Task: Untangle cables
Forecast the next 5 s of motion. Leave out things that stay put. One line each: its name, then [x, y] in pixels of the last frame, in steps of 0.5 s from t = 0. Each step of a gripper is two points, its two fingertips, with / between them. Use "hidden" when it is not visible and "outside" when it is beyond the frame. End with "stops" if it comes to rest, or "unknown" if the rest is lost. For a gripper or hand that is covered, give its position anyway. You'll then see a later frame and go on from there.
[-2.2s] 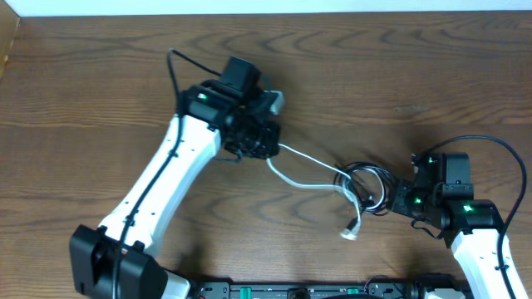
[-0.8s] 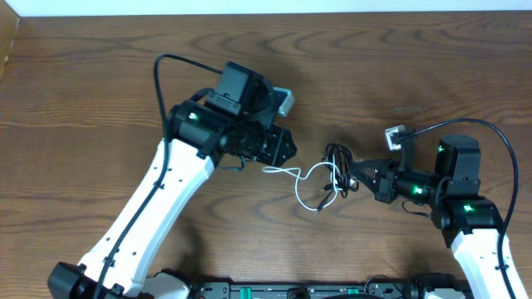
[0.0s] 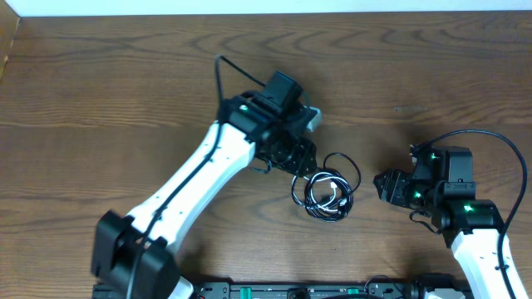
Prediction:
black cable: [331, 192] [331, 192] [331, 192] [331, 192] [332, 198] [335, 204] [333, 202] [330, 199] [330, 200] [332, 201] [335, 203]
robot's left gripper: [299, 163]/[315, 169] [292, 192]/[314, 196] [282, 193]/[306, 189] [278, 198]/[298, 194] [300, 206]/[302, 206] [315, 193]/[316, 193] [293, 160]/[316, 165] [294, 177]/[318, 184] [306, 197]/[328, 207] [304, 192]/[326, 202] [310, 192]/[326, 200]
robot's right gripper: [376, 179]/[397, 186] [378, 180]/[399, 187] [378, 181]/[399, 188] [379, 181]/[399, 188] [379, 181]/[399, 188] [376, 179]/[394, 184] [370, 180]/[387, 183] stops

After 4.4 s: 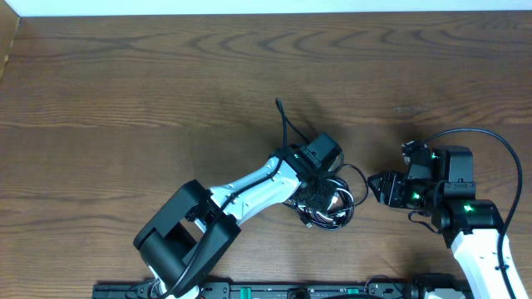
white cable: [322, 197] [328, 199] [332, 201] [337, 181] [355, 184] [365, 185] [369, 179] [339, 187] [336, 188] [331, 187] [331, 187]
black cable: [331, 200] [334, 202] [336, 205] [330, 182] [350, 183] [368, 186] [373, 187] [344, 203] stops
robot's left gripper: [306, 194]/[328, 204] [307, 192]/[323, 199] [318, 196]/[320, 196] [326, 180]/[327, 180] [349, 182]/[351, 183] [365, 185]/[366, 186] [354, 184]/[355, 185] [343, 182]/[353, 187] [305, 169]/[330, 178] [308, 175]/[338, 178] [327, 183]/[355, 187]
robot's right gripper: [370, 180]/[386, 183] [370, 180]/[386, 183] [369, 181]/[386, 185] [369, 183]/[386, 186] [366, 183]/[383, 186] [374, 185]/[374, 185] [382, 191]/[386, 192] [359, 188]/[367, 187] [388, 193]/[400, 197] [394, 197]/[409, 205] [410, 204]/[431, 219]

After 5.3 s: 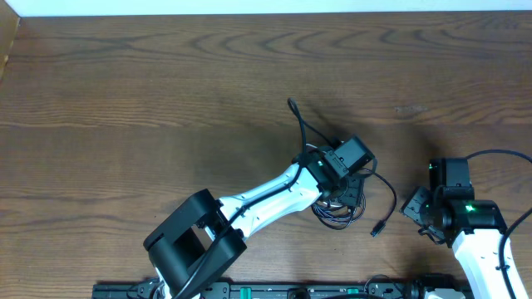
white cable: [329, 181] [327, 178] [328, 178] [335, 183] [339, 187] [339, 190] [341, 197] [339, 184] [334, 166] [344, 159] [335, 159]
black cable: [345, 200] [346, 199] [341, 186] [341, 191] [341, 194] [342, 195] [342, 199] [333, 190] [320, 176] [328, 169] [325, 164]
robot's left gripper: [334, 188]/[358, 193] [341, 187]/[363, 189] [349, 182]/[350, 183] [361, 168]/[363, 168] [355, 186]/[356, 187] [356, 186]/[357, 186] [355, 187]/[356, 187] [322, 187]/[323, 187] [318, 168]/[319, 168] [334, 163]/[335, 163] [327, 160]/[328, 161]
robot's right gripper: [410, 204]/[431, 219] [407, 204]/[427, 219] [405, 200]/[425, 215] [362, 172]/[379, 174] [352, 169]/[367, 166] [354, 170]/[357, 169] [359, 172]/[359, 172] [384, 180]/[384, 180] [396, 163]/[415, 172] [350, 172]/[364, 167] [378, 180]/[382, 181]

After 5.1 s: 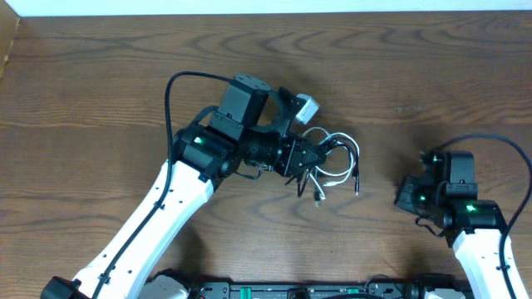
white cable: [332, 159] [335, 159] [338, 161] [335, 160] [331, 162] [332, 164] [336, 166] [346, 165] [346, 192] [312, 167] [278, 169]
black cable: [323, 164] [326, 167] [331, 169] [332, 173] [325, 174] [324, 172] [325, 174] [332, 174] [307, 179] [254, 145] [318, 148]
robot's left gripper: [324, 158]/[325, 159] [325, 159]/[326, 159] [333, 168]/[334, 168] [333, 168]/[334, 169] [324, 171]/[325, 171] [326, 165]/[327, 165] [331, 165]/[332, 166] [335, 167]/[336, 168] [289, 161]/[290, 161] [245, 135]/[247, 135] [301, 141]/[302, 142]
robot's right gripper: [395, 189]/[401, 191] [371, 161]/[388, 165] [355, 151]/[369, 149] [346, 158]/[355, 146] [353, 138]/[368, 128] [352, 151]/[370, 149] [356, 164]/[377, 166] [372, 175]/[393, 181] [425, 201]/[450, 215] [440, 206]/[445, 209] [368, 165]/[389, 170]

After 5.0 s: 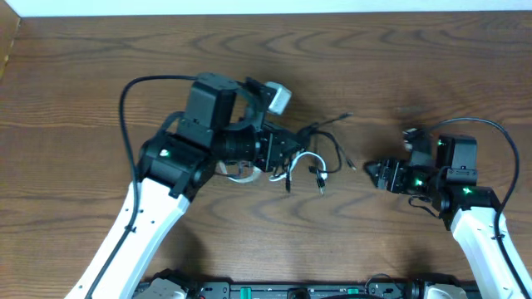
white cable: [278, 169] [288, 181] [290, 183] [293, 184] [305, 189] [309, 190] [301, 184] [288, 180] [287, 180] [295, 178] [302, 181]
black cable: [318, 148] [320, 164] [322, 169] [325, 175] [321, 176] [321, 170] [312, 164] [302, 158] [302, 155] [314, 157] [322, 160]
robot's left gripper: [301, 141]/[302, 142] [325, 156]/[326, 157] [333, 163]/[335, 163] [336, 165]/[337, 166] [308, 163]/[310, 164] [291, 160]/[292, 161] [270, 151]/[272, 151] [276, 151]/[277, 151] [299, 143]/[300, 143] [315, 132]/[316, 132] [323, 136]/[324, 135]
robot's right gripper: [368, 165]/[389, 170] [338, 173]/[352, 164] [333, 165]/[344, 155] [326, 154]/[330, 149] [330, 157]/[330, 157] [334, 157]/[334, 157] [352, 158]/[352, 158] [367, 149]/[383, 155] [334, 157]/[342, 154] [320, 169]/[326, 166] [322, 164]/[330, 160]

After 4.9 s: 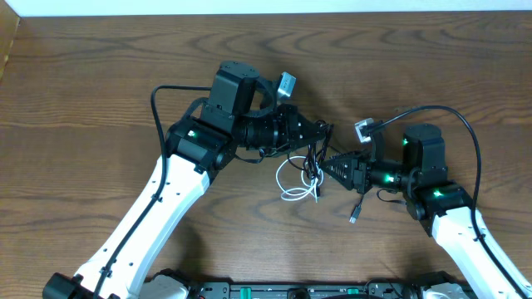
white cable: [300, 180] [310, 183] [328, 189] [349, 197] [352, 194] [342, 190] [329, 187] [313, 184] [297, 181] [297, 188] [306, 198]
black cable: [320, 159] [331, 163] [341, 168] [352, 171] [355, 170] [343, 175] [331, 176] [317, 173] [303, 169] [300, 168] [314, 172]
robot's left gripper: [322, 134]/[323, 134] [340, 142]/[341, 141] [323, 151]/[324, 151] [244, 141]/[246, 141] [214, 137]/[238, 128] [270, 153]/[296, 154] [304, 175]/[328, 183] [324, 172]/[325, 173] [306, 151]/[307, 151] [316, 144]/[317, 145] [334, 146]/[335, 147]
robot's right gripper: [322, 165]/[329, 162] [324, 160]/[329, 158] [352, 177]/[352, 177] [385, 182]/[385, 182] [367, 171]/[367, 171] [352, 171]/[352, 171] [348, 170]/[348, 170] [349, 176]/[351, 176] [382, 179]/[385, 180] [323, 171]/[328, 167] [317, 177]/[321, 172]

